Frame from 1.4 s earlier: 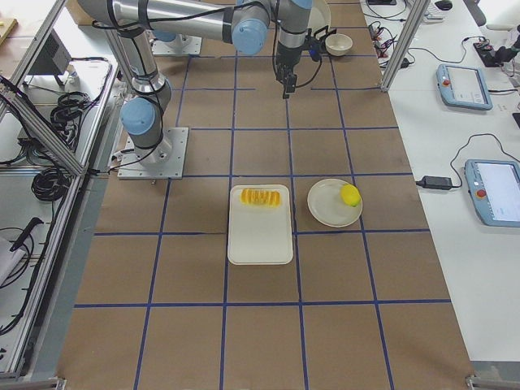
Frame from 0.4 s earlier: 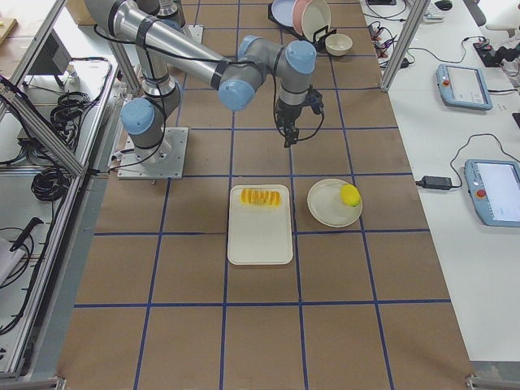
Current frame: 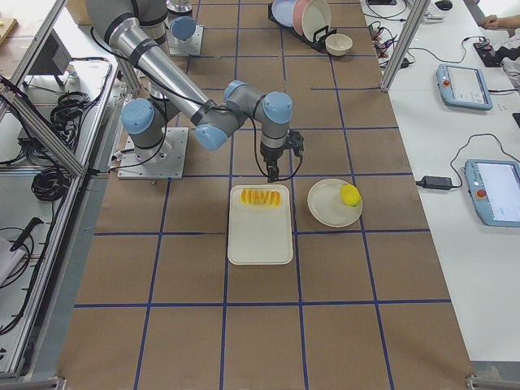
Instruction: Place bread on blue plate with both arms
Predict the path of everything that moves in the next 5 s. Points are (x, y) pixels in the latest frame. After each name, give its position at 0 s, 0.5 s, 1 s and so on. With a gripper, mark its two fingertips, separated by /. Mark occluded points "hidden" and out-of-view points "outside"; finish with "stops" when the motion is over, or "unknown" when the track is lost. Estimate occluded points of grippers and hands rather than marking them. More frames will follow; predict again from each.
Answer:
yellow ridged bread: (261, 197) (261, 197) (261, 197) (261, 197) (261, 197) (266, 182) (273, 159) (280, 137) (277, 107) (273, 77) (268, 70)
blue plate: (285, 11) (285, 11) (285, 11) (285, 11) (285, 11) hidden hidden hidden hidden (306, 14) (306, 33)
robot's left gripper: outside outside outside/(305, 2) (304, 4)/(302, 8) (300, 4)/(299, 8) (299, 4)/(299, 5) outside outside outside (303, 1)/(303, 1) (304, 23)/(304, 23)
robot's right gripper: (268, 162)/(272, 181) (265, 179)/(267, 198) (263, 186)/(264, 205) (261, 188)/(261, 207) (260, 193)/(260, 206) (260, 198)/(260, 201) (264, 183)/(264, 186) (279, 145)/(280, 148) (278, 101)/(279, 103) (272, 79)/(273, 82) (267, 72)/(267, 74)

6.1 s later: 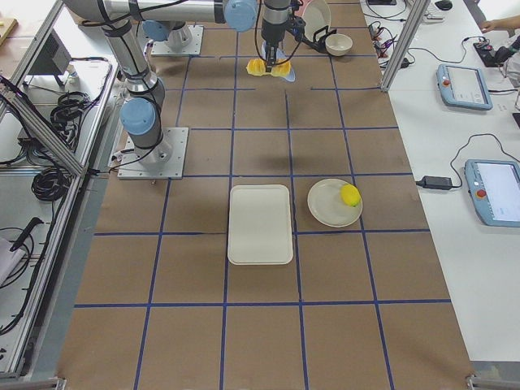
yellow ridged bread: (269, 67) (269, 67) (271, 64) (273, 61) (272, 68) (272, 76) (271, 83) (271, 90) stops
blue plate: (283, 65) (272, 83) (269, 88) stops
robot's left gripper: (276, 48)/(276, 48) (274, 45)/(278, 49) (286, 25)/(291, 32) outside/(299, 3) outside outside stops
robot's right gripper: (268, 70)/(268, 72) (268, 70)/(268, 72) (269, 66)/(269, 69) (273, 63)/(274, 65) (275, 68)/(275, 70) (270, 78)/(270, 80) (270, 84)/(270, 86) (268, 79)/(271, 90) (277, 69)/(280, 84) (293, 66)/(297, 81) (292, 65)/(295, 81)

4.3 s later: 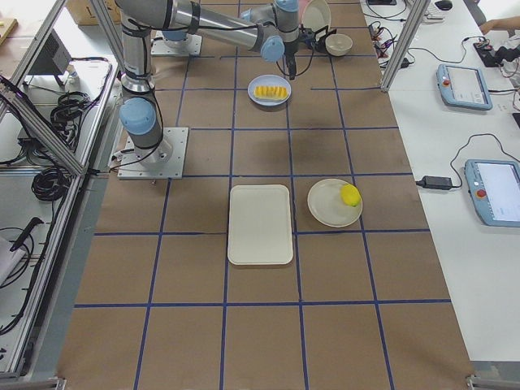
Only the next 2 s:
robot's right gripper: (289, 64)/(292, 79) (295, 67)/(299, 82) (282, 57)/(284, 73) (272, 49)/(274, 66) (271, 48)/(272, 64)

